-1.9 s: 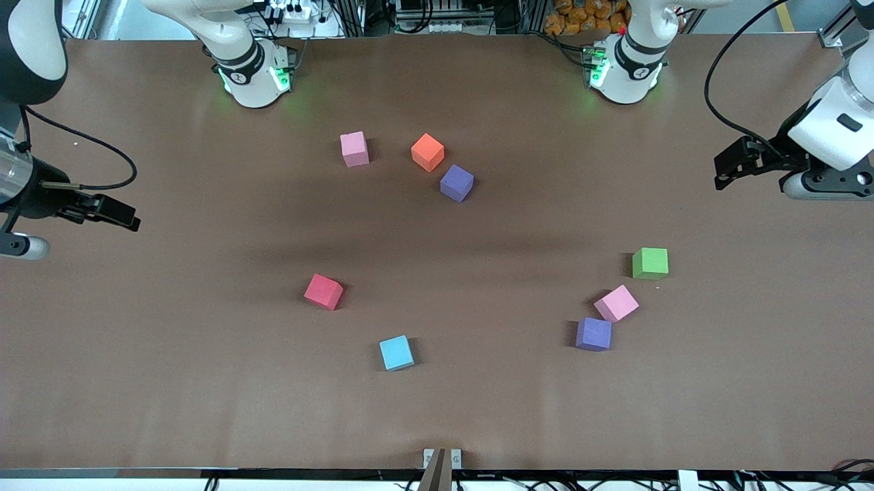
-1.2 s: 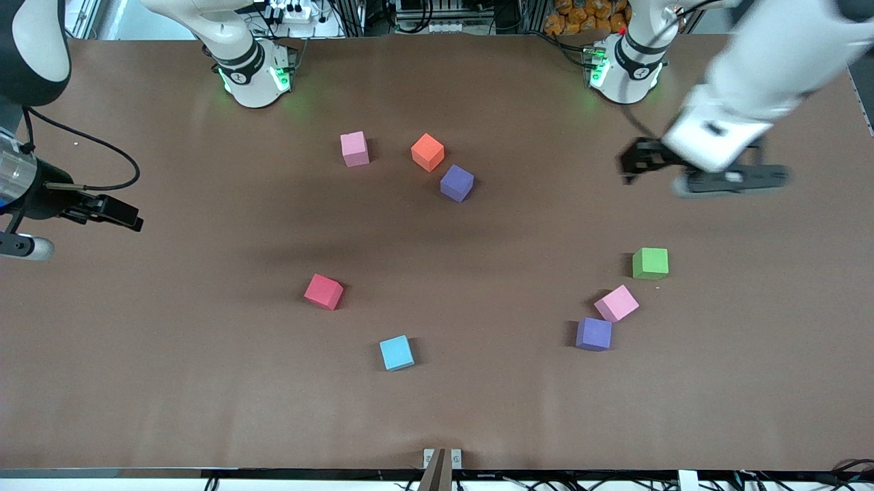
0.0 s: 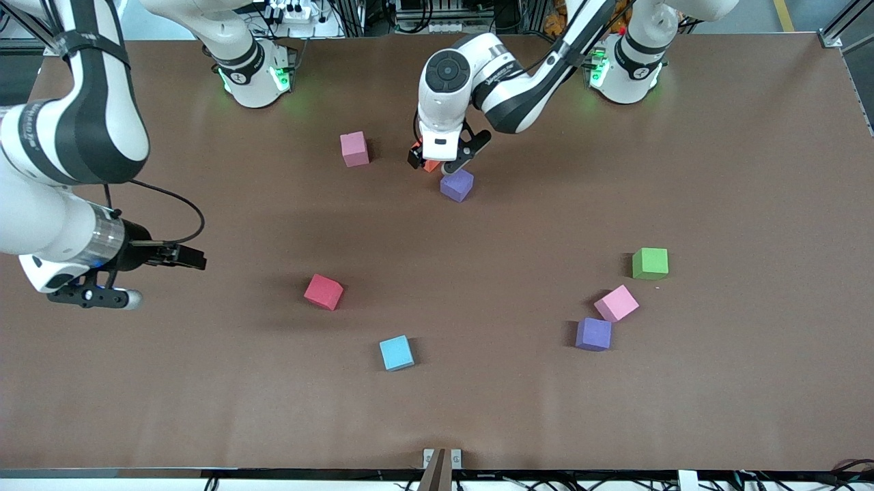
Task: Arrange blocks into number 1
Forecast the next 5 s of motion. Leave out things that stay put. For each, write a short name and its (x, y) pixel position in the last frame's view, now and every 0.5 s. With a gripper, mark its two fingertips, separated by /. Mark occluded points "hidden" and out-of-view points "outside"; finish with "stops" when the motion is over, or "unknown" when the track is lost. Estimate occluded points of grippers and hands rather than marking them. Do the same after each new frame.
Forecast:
orange block: (430, 154) (430, 154) (430, 154) (429, 154) (425, 147) (422, 126) (427, 113) (431, 116) stops
robot's left gripper: (421, 164)/(448, 140) (419, 159)/(442, 136) (419, 159)/(442, 137) (416, 160)/(438, 138) (414, 144)/(431, 134) (408, 116)/(428, 113) (418, 101)/(437, 99) (421, 105)/(439, 104) (423, 111)/(444, 110) (420, 122)/(452, 117) (447, 171)/(481, 161)
robot's right gripper: (159, 261)/(203, 264) (181, 272)/(224, 277) (213, 279)/(253, 287) (226, 282)/(267, 289) (238, 284)/(278, 291) (253, 283)/(291, 294) (278, 282)/(312, 299) (303, 282)/(337, 296) (305, 285)/(338, 296) (311, 286)/(335, 294) (317, 282)/(339, 289)

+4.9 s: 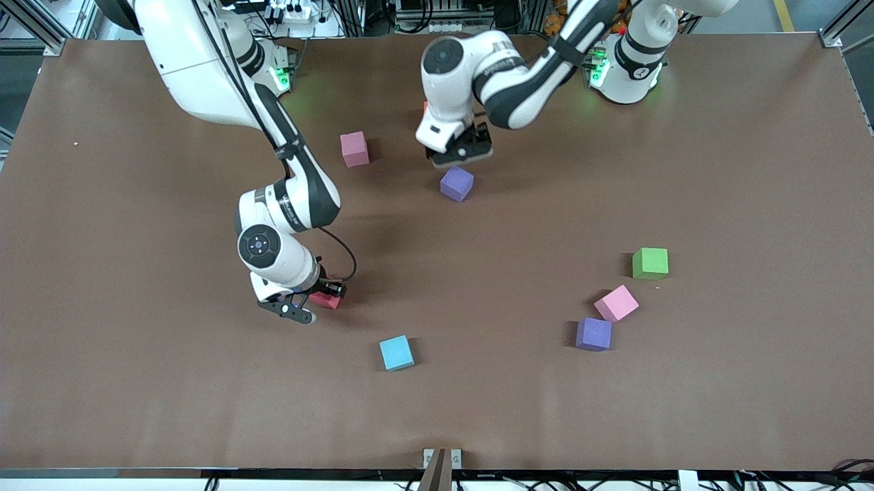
purple block: (456, 183) (456, 185) (456, 185) hidden hidden (436, 146) stops
red block: (325, 291) (338, 247) (348, 210) (339, 209) (340, 208) (339, 207) (346, 202) (353, 198) stops
robot's left gripper: (442, 162)/(476, 153) (447, 192)/(476, 172) (442, 190)/(467, 168) (445, 191)/(468, 170) (443, 184)/(460, 172) (424, 147)/(443, 142) (427, 140)/(446, 138) (430, 140)/(449, 139) (430, 139)/(449, 138) (427, 136)/(446, 136) (423, 135)/(451, 135)
robot's right gripper: (316, 285)/(338, 293) (327, 241)/(351, 245) (335, 203)/(358, 207) (326, 203)/(349, 206) (326, 203)/(349, 205) (325, 202)/(348, 205) (333, 195)/(356, 200) (342, 190)/(364, 195) stops

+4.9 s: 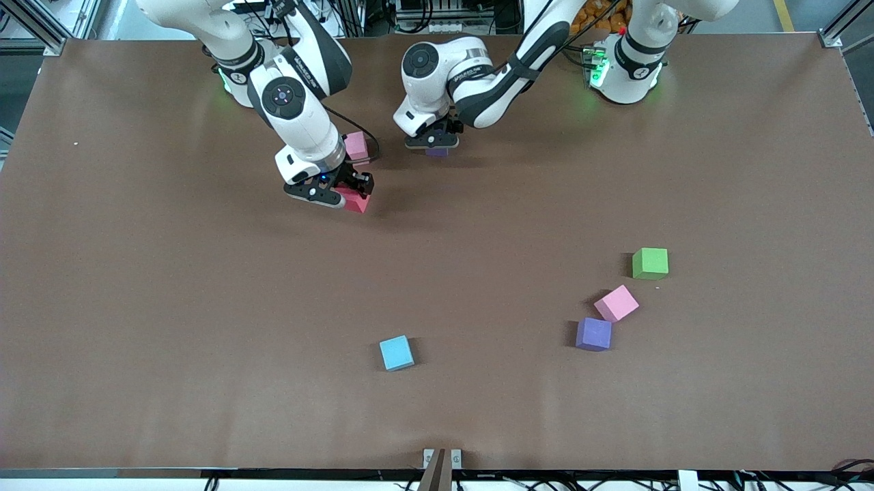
red block: (354, 198) (362, 193) (370, 188) (411, 176) (435, 173) (435, 166) stops
robot's left gripper: (425, 136)/(450, 135) (414, 141)/(448, 139) (456, 185)/(493, 175) (560, 261)/(602, 257) (611, 279)/(651, 296) (626, 284)/(656, 312) (614, 288)/(644, 315) (604, 290)/(633, 316) (604, 297)/(623, 316) (606, 301)/(625, 316) (588, 290)/(609, 301)
robot's right gripper: (342, 190)/(364, 195) (342, 190)/(364, 195) (356, 181)/(379, 185) (402, 169)/(425, 171) (426, 168)/(448, 169) (424, 162)/(445, 163) (418, 161)/(451, 161) (375, 168)/(410, 168) (349, 170)/(383, 165) (346, 158)/(379, 151) (338, 155)/(370, 148)

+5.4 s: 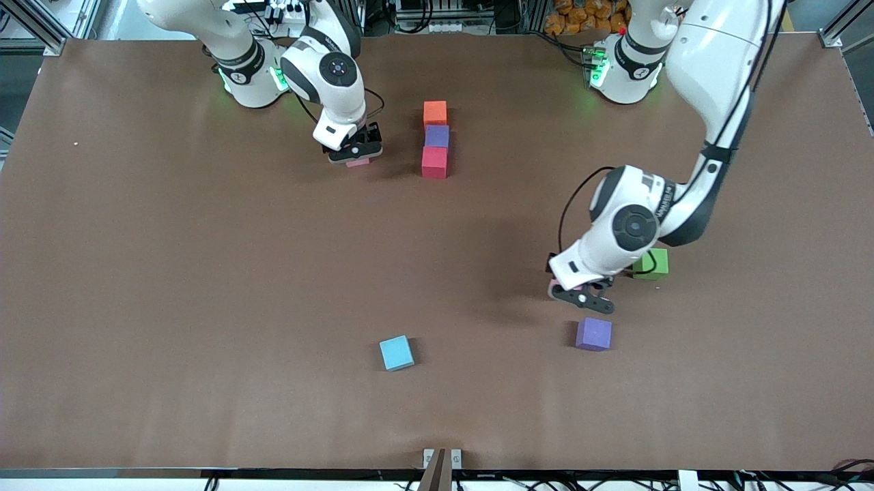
pink block: hidden (512, 243) (467, 207) (455, 195) (449, 192) (440, 189) (437, 188) stops
pink block: (355, 150) (358, 150) hidden (346, 159) (334, 169) (332, 181) (333, 184) (333, 184) (339, 186) (352, 191) hidden
robot's left gripper: (555, 277)/(578, 284) (486, 239)/(508, 244) (446, 199)/(468, 202) (435, 188)/(456, 188) (429, 191)/(450, 190) (420, 187)/(441, 185) (423, 188)/(444, 188) (419, 188)/(447, 186) (414, 191)/(449, 188) (460, 230)/(498, 219) (572, 281)/(615, 271)
robot's right gripper: (337, 155)/(368, 148) (348, 159)/(372, 156) (350, 159)/(371, 157) (336, 165)/(357, 164) (323, 178)/(345, 178) (324, 188)/(346, 189) (324, 191)/(347, 191) (325, 191)/(347, 191) (327, 193)/(349, 193) (358, 202)/(381, 201) (393, 225)/(417, 225)

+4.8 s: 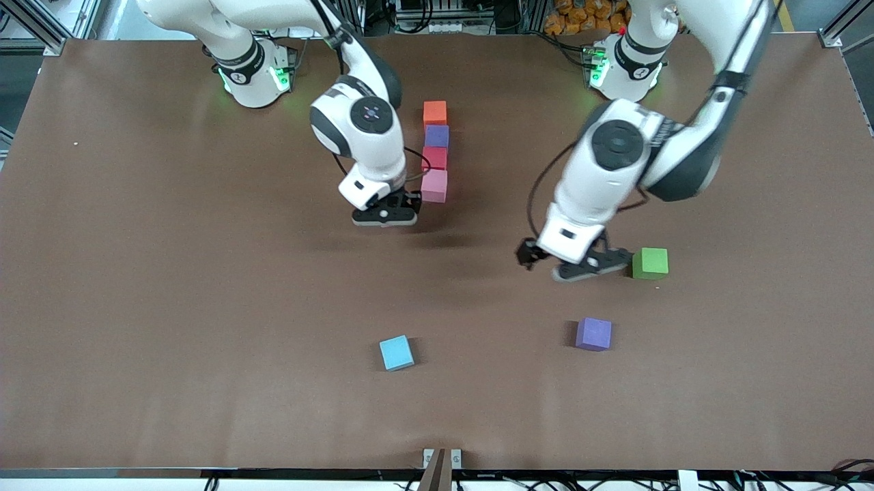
robot's left gripper: (529, 267)/(570, 257) (629, 288)/(675, 277) (695, 265)/(746, 251) (722, 242)/(776, 228) (751, 221)/(810, 208) (736, 206)/(795, 194) (737, 203)/(796, 191) (738, 202)/(798, 190) (720, 190)/(780, 187) (707, 183)/(767, 182) (727, 181)/(788, 179)
robot's right gripper: (381, 219)/(405, 219) (417, 230)/(440, 230) (428, 220)/(451, 220) (427, 212)/(449, 213) (422, 207)/(453, 208) (386, 216)/(422, 222) (279, 215)/(322, 223) (170, 208)/(217, 219) (81, 200)/(130, 216) (66, 200)/(116, 215) (75, 203)/(126, 215)

